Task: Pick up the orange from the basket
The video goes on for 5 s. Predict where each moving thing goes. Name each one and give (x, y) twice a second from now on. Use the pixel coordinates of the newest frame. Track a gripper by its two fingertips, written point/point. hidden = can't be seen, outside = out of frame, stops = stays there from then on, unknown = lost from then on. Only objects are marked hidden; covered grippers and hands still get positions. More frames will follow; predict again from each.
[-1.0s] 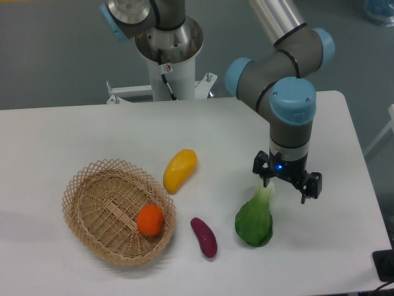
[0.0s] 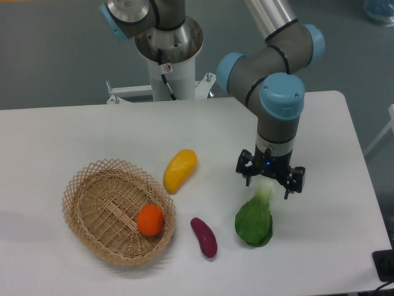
orange: (150, 220) (150, 220) (150, 220) (150, 220) (150, 221) (148, 222) (149, 225) (157, 228) (183, 223) (218, 212) (247, 203)
gripper: (285, 196)/(250, 184) (256, 207)/(221, 196) (207, 216)/(173, 203) (171, 221)/(139, 208) (164, 221)/(133, 208) (154, 223)/(141, 219) (153, 226)/(140, 222) (161, 229)/(146, 225) (189, 226)/(173, 222) (226, 214)/(209, 211) (252, 207)/(235, 202)

